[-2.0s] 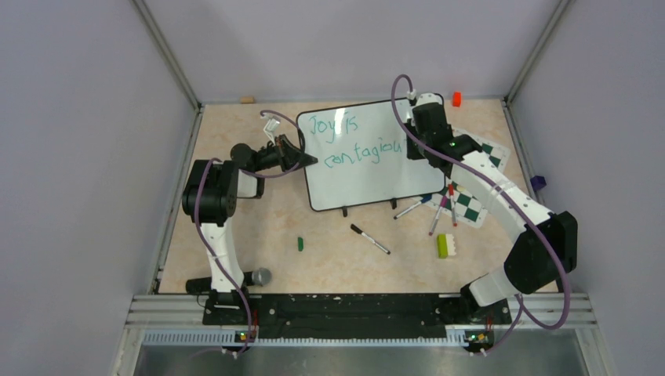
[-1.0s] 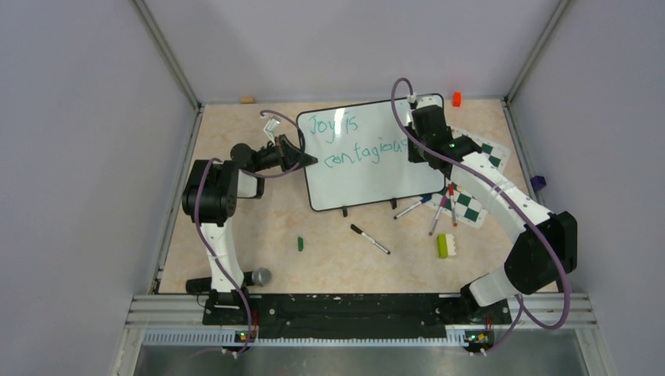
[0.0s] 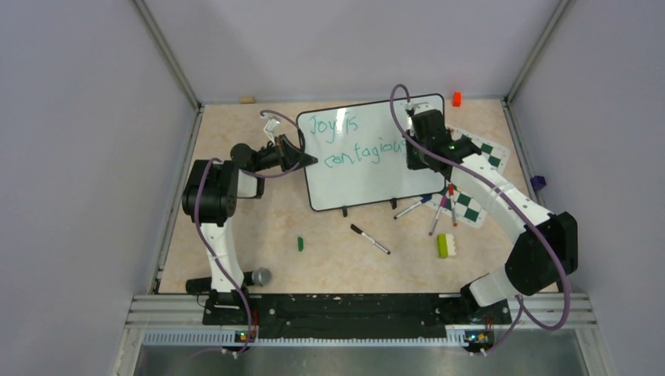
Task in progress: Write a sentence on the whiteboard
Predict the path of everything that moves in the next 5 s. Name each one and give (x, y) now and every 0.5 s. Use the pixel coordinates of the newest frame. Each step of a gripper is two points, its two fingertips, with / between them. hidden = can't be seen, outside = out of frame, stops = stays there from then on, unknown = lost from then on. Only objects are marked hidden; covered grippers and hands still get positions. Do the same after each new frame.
green marker with white barrel: hidden hidden (418, 152) (419, 152) (421, 153) (422, 154) (423, 156) (426, 158) (427, 165) (426, 172) (427, 175)
robot's left gripper: (317, 159)/(318, 159) (317, 161)/(317, 161) (317, 171)/(315, 181) (307, 174)/(307, 186) (278, 170)/(289, 181) (274, 192)/(291, 204) (281, 199)/(302, 215) (270, 205)/(292, 208) (281, 230)/(293, 224) (285, 240)/(299, 235) (289, 239)/(301, 236)
robot's right gripper: (411, 160)/(412, 160) (412, 150)/(414, 150) (415, 152)/(417, 152) (419, 153)/(421, 153) (422, 154)/(423, 154) (422, 156)/(423, 156) (423, 158)/(425, 158) (425, 160)/(427, 159) (427, 166)/(428, 165) (426, 173)/(427, 173) (427, 175)/(428, 175)

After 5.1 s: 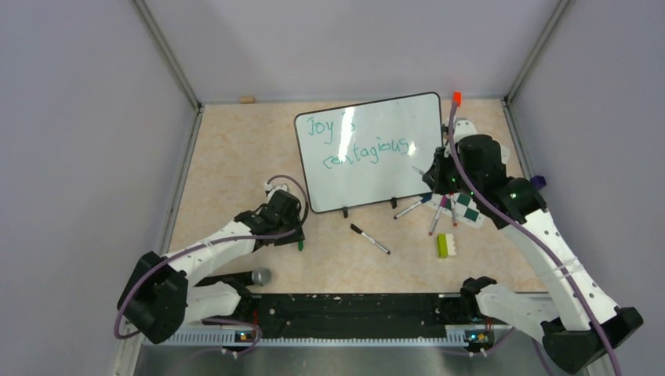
green marker with white barrel: (427, 176) (427, 178) (413, 191) (351, 207) (323, 212) (308, 210) (305, 211) stops
green marker cap: (300, 244) (303, 242) (305, 217) (286, 202) (285, 198) (284, 199) stops
robot's left gripper: (291, 238)/(303, 236) (302, 238)/(303, 238) (302, 212)/(302, 212) (279, 199)/(279, 199) (278, 195)/(278, 195) (276, 197)/(276, 197) stops
robot's right gripper: (427, 176)/(429, 176) (426, 179)/(428, 178) (409, 189)/(411, 189) (351, 209)/(353, 208) (321, 214)/(322, 213) (310, 213)/(311, 212) stops

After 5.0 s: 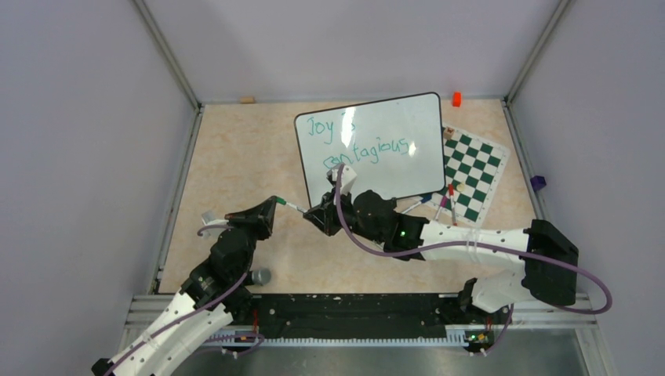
green marker with white barrel: (301, 211) (299, 209) (301, 208) (301, 210) (300, 211) (301, 212) (304, 213) (312, 214) (321, 214) (332, 213) (369, 234)
green marker cap: (279, 200) (281, 201) (279, 201) (279, 201) (279, 200) (280, 201) (286, 203) (296, 203) (305, 204) (316, 206) (353, 226)
robot's left gripper: (273, 199)/(273, 199) (274, 199)/(274, 199) (273, 200)/(273, 200) (272, 199)/(272, 199) (272, 199)/(272, 199) (274, 199)/(274, 199) (282, 201)/(282, 201) (293, 201)/(293, 201) (302, 206)/(302, 206) (318, 219)/(323, 206) (316, 213)/(323, 203)
robot's right gripper: (305, 213)/(306, 212) (303, 211)/(304, 210) (305, 210)/(306, 209) (305, 212)/(307, 211) (305, 214)/(306, 213) (304, 214)/(305, 213) (303, 213)/(305, 212) (309, 212)/(310, 211) (316, 215)/(317, 214) (330, 210)/(331, 210) (376, 234)/(376, 233)

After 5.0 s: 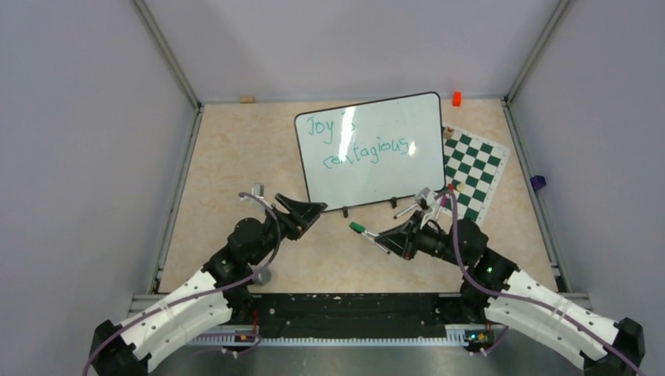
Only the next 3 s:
green marker with white barrel: (372, 236) (379, 242) (366, 234) (344, 219) (310, 209) (309, 221) (306, 234)
green marker cap: (356, 227) (367, 234) (353, 227) (330, 213) (297, 204) (296, 214) (296, 221)
robot's left gripper: (319, 214)/(325, 204) (347, 228)/(352, 218) (350, 223)/(355, 213) (305, 203)/(311, 195) (277, 215)/(284, 203) (270, 213)/(281, 200) (265, 216)/(278, 203)
robot's right gripper: (376, 236)/(377, 235) (385, 245)/(386, 244) (385, 245)/(386, 244) (359, 227)/(360, 226) (310, 210)/(311, 209) (308, 218)/(309, 217) (302, 224)/(318, 216)

